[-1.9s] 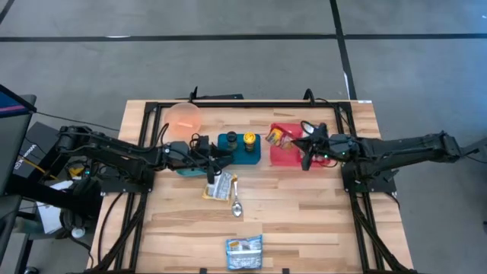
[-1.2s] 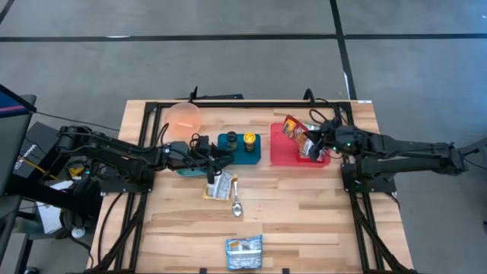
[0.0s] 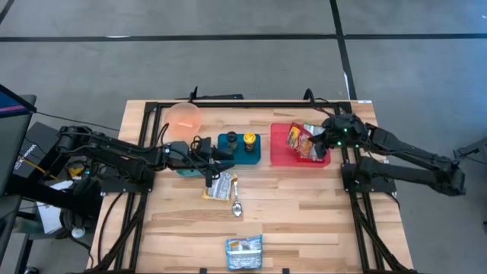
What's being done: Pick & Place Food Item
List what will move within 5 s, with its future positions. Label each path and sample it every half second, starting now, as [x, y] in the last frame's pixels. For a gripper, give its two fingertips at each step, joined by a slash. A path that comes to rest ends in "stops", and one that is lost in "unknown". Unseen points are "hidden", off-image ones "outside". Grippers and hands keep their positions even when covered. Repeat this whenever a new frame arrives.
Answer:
red and yellow snack packet: [300, 139] [302, 139] [301, 144] [300, 144] [299, 146] [298, 147] stops
robot's left gripper: [234, 157]/[235, 164] [234, 157]/[235, 164] [234, 157]/[235, 164] [234, 157]/[235, 164] [234, 157]/[235, 164] [234, 157]/[235, 164] [234, 157]/[235, 164] [233, 163]/[234, 170] [221, 201]/[218, 209] [208, 198]/[208, 206] [198, 193]/[200, 199]
robot's right gripper: [309, 139]/[309, 139] [310, 139]/[310, 139] [310, 139]/[310, 139] [311, 136]/[311, 136] [312, 137]/[313, 136] [313, 134]/[316, 132] [312, 123]/[315, 121] [300, 129]/[300, 129] stops

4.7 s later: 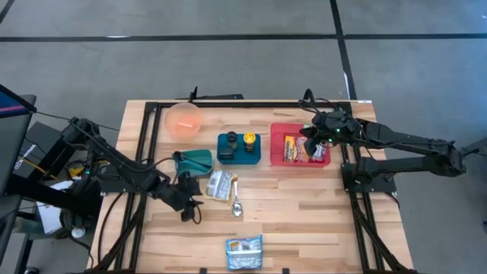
yellow and white snack packet: [219, 186] [219, 186] [219, 186] [219, 186] [220, 186] [220, 186] [220, 186] [218, 190] [216, 194] [220, 180] [223, 171]
robot's left gripper: [203, 196]/[204, 204] [197, 192]/[200, 199] [200, 193]/[203, 201] [203, 192]/[206, 201] [208, 194]/[211, 202] [208, 194]/[210, 199] [209, 197]/[209, 197] [212, 199]/[212, 199] [214, 193]/[214, 193] [217, 178]/[217, 178] [219, 169]/[219, 169]
robot's right gripper: [300, 131]/[300, 131] [300, 131]/[300, 131] [300, 131]/[300, 131] [300, 131]/[300, 131] [300, 131]/[300, 131] [300, 131]/[300, 131] [300, 131]/[300, 131] [300, 131]/[300, 131] [300, 131]/[300, 131] [291, 137]/[291, 136] [278, 145]/[278, 144]

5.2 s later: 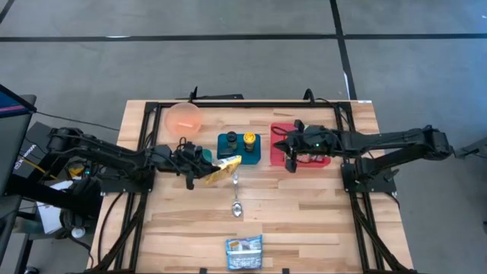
yellow and white snack packet: [224, 169] [235, 172] [241, 171] [244, 171] [248, 172] [249, 174] [251, 175] stops
robot's left gripper: [220, 168]/[220, 168] [234, 171]/[234, 171] [241, 170]/[241, 170] [242, 170]/[242, 170] [246, 171]/[246, 171] [248, 174]/[248, 174] [253, 175]/[253, 175] stops
robot's right gripper: [274, 145]/[274, 145] [270, 154]/[270, 153] [270, 168]/[270, 158] [265, 170]/[265, 160] [265, 170]/[265, 160] [267, 173]/[267, 160] [264, 176]/[264, 164] [268, 176]/[268, 167] stops

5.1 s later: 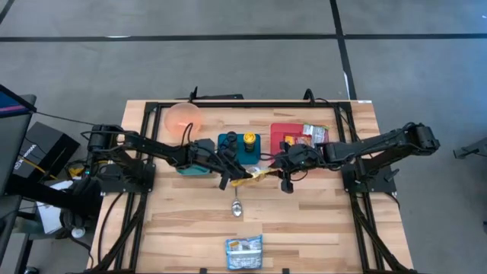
yellow and white snack packet: [253, 176] [255, 173] [256, 171] [266, 160] [276, 141] [286, 123] [289, 120] [290, 123] [290, 126] stops
robot's left gripper: [252, 177]/[252, 177] [252, 177]/[252, 177] [253, 175]/[252, 179] [248, 167]/[246, 176] stops
robot's right gripper: [266, 173]/[266, 170] [266, 172]/[266, 172] [267, 170]/[267, 170] [278, 158]/[278, 158] [288, 139]/[288, 139] [298, 119]/[298, 119] [299, 120]/[299, 120] [296, 124]/[296, 124] [299, 124]/[299, 124] stops

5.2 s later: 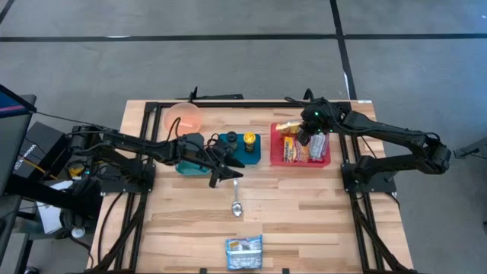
robot's left gripper: [245, 168]/[243, 176] [244, 173]/[242, 181] [242, 184]/[239, 194] [236, 182]/[238, 190] [238, 179]/[241, 187] [241, 179]/[245, 187] [239, 178]/[244, 184] [249, 184]/[252, 188] [234, 186]/[237, 189] [233, 186]/[237, 188] [236, 194]/[240, 195]
robot's right gripper: [299, 126]/[301, 124] [303, 120]/[305, 117] [309, 116]/[312, 113] [307, 121]/[310, 118] stops

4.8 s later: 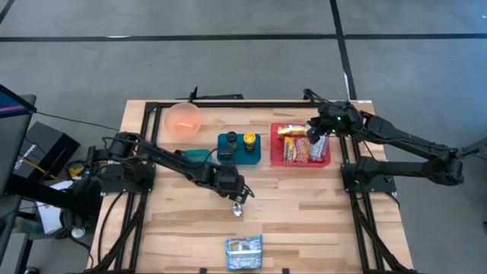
robot's left gripper: [233, 192]/[237, 194] [235, 196]/[239, 198] [235, 196]/[239, 198] [234, 196]/[238, 198] [235, 197]/[239, 199] [234, 197]/[237, 199] [248, 195]/[248, 196] [250, 206]/[250, 206] [248, 209]/[248, 209] [243, 210]/[243, 210] [243, 211]/[243, 211]

